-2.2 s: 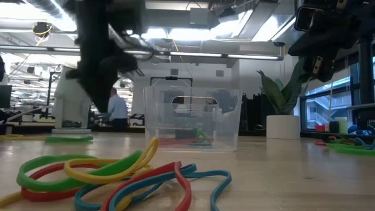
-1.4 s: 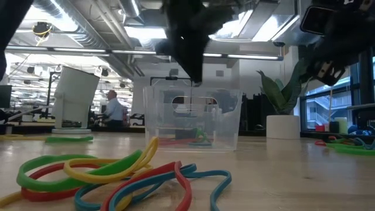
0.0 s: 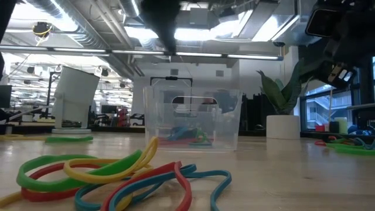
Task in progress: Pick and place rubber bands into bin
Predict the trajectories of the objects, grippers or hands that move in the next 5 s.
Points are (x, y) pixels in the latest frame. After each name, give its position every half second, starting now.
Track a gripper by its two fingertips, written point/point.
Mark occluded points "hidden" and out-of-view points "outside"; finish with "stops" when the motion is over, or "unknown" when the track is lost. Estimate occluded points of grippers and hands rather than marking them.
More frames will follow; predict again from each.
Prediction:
blue rubber band: (364, 144) (364, 144) (364, 144) (364, 144) (364, 144) (364, 144) (365, 144) (350, 123) (280, 66) (238, 45) (196, 72)
robot's left gripper: (172, 55)/(172, 55) (108, 65)/(108, 65) (95, 56)/(95, 56) (96, 50)/(96, 50) stops
robot's right gripper: (336, 61)/(335, 63) (267, 11)/(267, 11) (288, 43)/(288, 43) (365, 111)/(367, 110) outside outside outside outside (298, 46)/(298, 46) (218, 8)/(218, 8) (184, 64)/(184, 64)

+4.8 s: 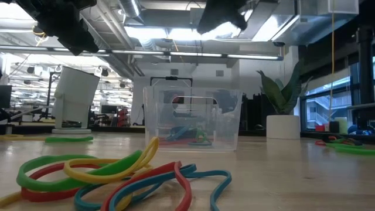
blue rubber band: (201, 45) (189, 114) (193, 121) (196, 129) (198, 134) stops
robot's left gripper: (97, 50)/(97, 50) (97, 50)/(97, 50) (97, 50)/(96, 50) (96, 51)/(96, 51) (99, 52)/(99, 51) (106, 46)/(106, 46) (118, 45)/(118, 45) (138, 32)/(138, 32) (133, 24)/(133, 24) (27, 48)/(27, 48) outside
robot's right gripper: (197, 37)/(198, 37) (183, 100)/(185, 101) (189, 95)/(194, 98) (204, 73)/(211, 78) (255, 63)/(259, 70) (300, 54)/(300, 63) (309, 60)/(308, 68) (307, 63)/(306, 69) (307, 64)/(306, 68) stops

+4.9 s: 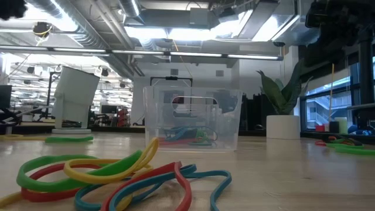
blue rubber band: hidden hidden hidden hidden hidden hidden (193, 69) (197, 102) (192, 130) stops
robot's left gripper: outside outside outside outside outside (115, 57)/(115, 57) (199, 67)/(199, 67) (190, 119)/(190, 119) (194, 114)/(194, 114) (188, 93)/(189, 92) (186, 59)/(186, 58)
robot's right gripper: (305, 64)/(305, 68) (304, 65)/(304, 68) (304, 65)/(304, 68) (304, 65)/(304, 68) (302, 62)/(302, 66) (299, 59)/(299, 62) stops

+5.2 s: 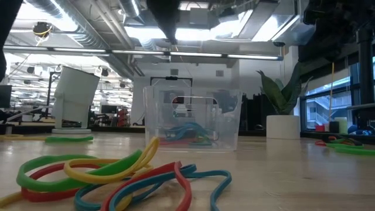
robot's left gripper: (172, 44)/(172, 44) (127, 46)/(127, 46) (103, 61)/(103, 61) (101, 65)/(101, 65) (108, 60)/(108, 60) (109, 58)/(109, 58) (110, 58)/(109, 58) stops
robot's right gripper: (299, 59)/(299, 63) (297, 56)/(297, 60) (260, 44)/(261, 46) (288, 69)/(289, 69) (327, 83)/(332, 84) (343, 118)/(359, 118) (341, 127)/(355, 130) outside (355, 137)/(355, 137) (347, 127)/(348, 127) outside/(369, 166)

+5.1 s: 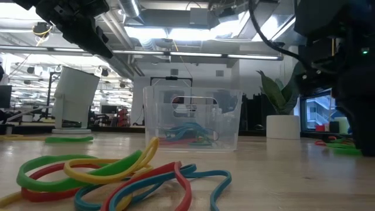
green rubber band: (356, 151) (343, 127) (218, 64) (207, 76) (195, 88) (196, 89) (195, 88) (197, 105) (199, 121) (201, 137) (201, 137)
robot's left gripper: (111, 56)/(111, 56) (112, 56)/(112, 56) (112, 57)/(111, 57) (104, 64)/(103, 64) (97, 56)/(97, 55) (107, 33)/(107, 33) (94, 18)/(94, 18) (93, 13)/(93, 13) outside (109, 59)/(108, 59) (131, 65)/(118, 52)
robot's right gripper: outside/(373, 168) (322, 129)/(322, 129) (216, 68)/(216, 68) (192, 97)/(193, 98) (191, 90)/(195, 93) (195, 92)/(195, 94) (197, 92)/(196, 94) (210, 96)/(209, 96) (276, 73)/(276, 74) (352, 88)/(352, 89) (354, 100)/(353, 100)

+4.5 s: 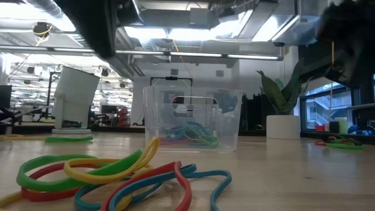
green rubber band: (77, 172) (77, 172) (77, 172) (77, 173) (76, 177) (112, 136) (131, 126) (124, 132) (60, 156) (78, 159) (78, 159)
yellow rubber band: (112, 164) (112, 164) (112, 164) (112, 164) (107, 165) (127, 126) (136, 116) (128, 127) (75, 170) stops
red rubber band: (61, 182) (61, 182) (61, 182) (61, 183) (60, 184) (68, 177) (72, 187) (73, 198) stops
blue rubber band: (130, 189) (130, 189) (130, 189) (130, 189) (130, 190) (140, 182) (143, 180) stops
robot's left gripper: (109, 59)/(108, 59) (131, 65)/(118, 52) (108, 124)/(51, 123) (99, 168)/(50, 179) (60, 191)/(56, 192) (99, 110)/(98, 110) (108, 87)/(107, 86) (135, 91)/(130, 89) (144, 92)/(134, 89) (116, 133)/(107, 134) (155, 131)/(146, 133)
robot's right gripper: (352, 88)/(352, 89) (354, 100)/(353, 100) (351, 98)/(350, 99) (350, 97)/(349, 98) (350, 97)/(349, 98) (350, 97)/(349, 98) (350, 96)/(349, 97) (350, 96)/(349, 97) (350, 96)/(349, 97) (349, 96)/(348, 97) (343, 96)/(342, 97)

